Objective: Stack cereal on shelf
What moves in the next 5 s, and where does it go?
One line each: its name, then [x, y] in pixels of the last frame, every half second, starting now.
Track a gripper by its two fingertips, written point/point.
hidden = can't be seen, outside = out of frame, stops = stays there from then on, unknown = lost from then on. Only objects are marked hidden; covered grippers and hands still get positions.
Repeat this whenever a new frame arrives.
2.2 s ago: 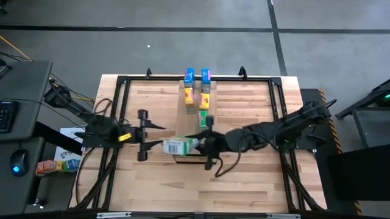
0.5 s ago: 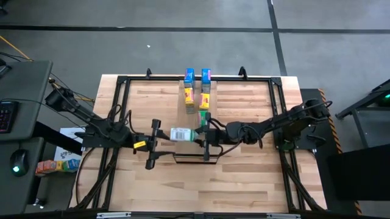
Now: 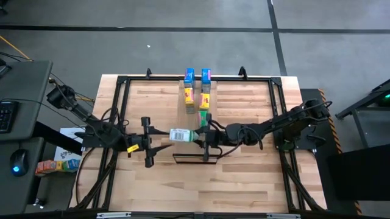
green cereal box: [183, 136] [185, 136] [187, 143] [186, 142] [186, 142] [185, 141] [182, 140] [179, 138] [178, 142] [177, 146] [177, 151]
robot's left gripper: [170, 134]/[171, 144] [176, 129]/[178, 139] [178, 140]/[177, 150] [177, 135]/[178, 148] [177, 135]/[177, 150] [182, 134]/[182, 148] [182, 134]/[182, 145] [177, 132]/[178, 139] [165, 136]/[166, 143] [166, 142]/[167, 148] [171, 148]/[171, 155]
robot's right gripper: [185, 136]/[185, 133] [185, 136]/[185, 133] [185, 146]/[185, 142] [185, 144]/[185, 141] [185, 145]/[185, 141] [185, 142]/[185, 139] [185, 142]/[185, 139] [186, 141]/[186, 134] [191, 146]/[190, 137] [191, 146]/[190, 137] [192, 155]/[190, 145]

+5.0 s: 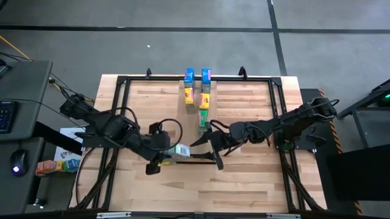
green cereal box: [177, 151] [177, 152] [183, 153] [186, 153] [186, 152] [186, 152] [189, 152] [190, 148] [187, 141] [186, 141] [183, 141]
robot's left gripper: [171, 148]/[171, 155] [171, 150]/[171, 156] [177, 150]/[177, 157] [180, 149]/[180, 156] [180, 148]/[180, 157] [178, 149]/[177, 158] [160, 153]/[158, 163] [157, 137]/[158, 146] [162, 142]/[161, 152] [170, 136]/[168, 146] [175, 133]/[172, 146]
robot's right gripper: [193, 155]/[190, 146] [192, 155]/[189, 140] [190, 158]/[187, 143] [190, 161]/[188, 145] [190, 157]/[188, 148] [190, 157]/[189, 149] [200, 157]/[198, 149] [199, 154]/[199, 145] [197, 147]/[196, 138] stops

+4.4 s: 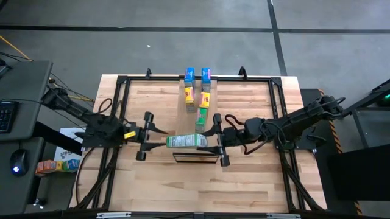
green cereal box: [186, 141] [184, 141] [181, 142] [180, 140] [179, 140] [181, 146] [191, 155] [196, 155] stops
robot's left gripper: [167, 135]/[166, 144] [175, 133]/[172, 147] [180, 136]/[178, 150] [179, 137]/[178, 146] [175, 136]/[174, 143] [177, 147]/[176, 154] [187, 151]/[186, 158] [191, 151]/[190, 158] stops
robot's right gripper: [197, 147]/[196, 138] [197, 146]/[196, 138] [191, 146]/[190, 138] [192, 148]/[191, 139] [196, 146]/[195, 133] [199, 150]/[199, 136] [201, 156]/[200, 142] [201, 162]/[200, 148] [200, 165]/[199, 150] [200, 163]/[199, 151] [201, 161]/[200, 154]

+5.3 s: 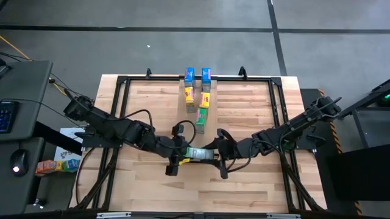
green cereal box: [199, 154] [200, 152] [200, 151] [208, 147] [210, 149] [205, 149] [197, 141] [190, 140] [187, 141] [184, 139] [178, 131]
robot's left gripper: [194, 150]/[193, 157] [194, 149]/[193, 156] [193, 148]/[192, 155] [187, 144]/[186, 152] [175, 141]/[175, 150] [172, 140]/[172, 148] [177, 138]/[176, 146] [186, 139]/[185, 151] [188, 129]/[188, 143] [192, 133]/[192, 145] [189, 133]/[189, 140]
robot's right gripper: [200, 161]/[200, 151] [200, 160]/[200, 148] [201, 156]/[201, 151] [211, 151]/[211, 145] [216, 153]/[216, 148] [209, 151]/[208, 145] [209, 143]/[207, 137] [196, 145]/[195, 139] [195, 146]/[194, 139] [194, 145]/[193, 139] [195, 146]/[194, 134]

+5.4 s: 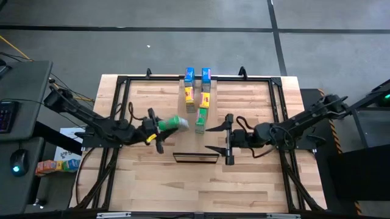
green cereal box: [173, 124] [176, 121] [183, 123] stops
robot's left gripper: [176, 122]/[178, 128] [181, 117]/[184, 121] [184, 120]/[187, 125] [182, 118]/[188, 126] [181, 119]/[187, 128] [175, 127]/[179, 138] [172, 125]/[174, 128] [178, 124]/[178, 124] [179, 127]/[179, 127] [168, 136]/[168, 136] [166, 127]/[166, 127]

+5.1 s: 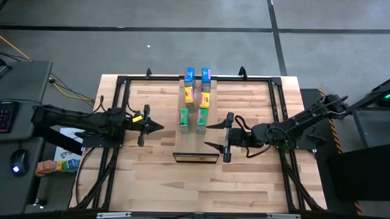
robot's left gripper: [164, 127]/[164, 127] [158, 133]/[158, 133] [157, 133]/[157, 133] [155, 136]/[155, 136] [154, 132]/[154, 132] stops
robot's right gripper: [205, 142]/[206, 128] [205, 142]/[206, 128] [207, 141]/[208, 126] [210, 141]/[211, 127] [218, 145]/[218, 130] [222, 134]/[222, 133] [234, 123]/[234, 123] [245, 125]/[245, 125] [244, 124]/[244, 124] stops

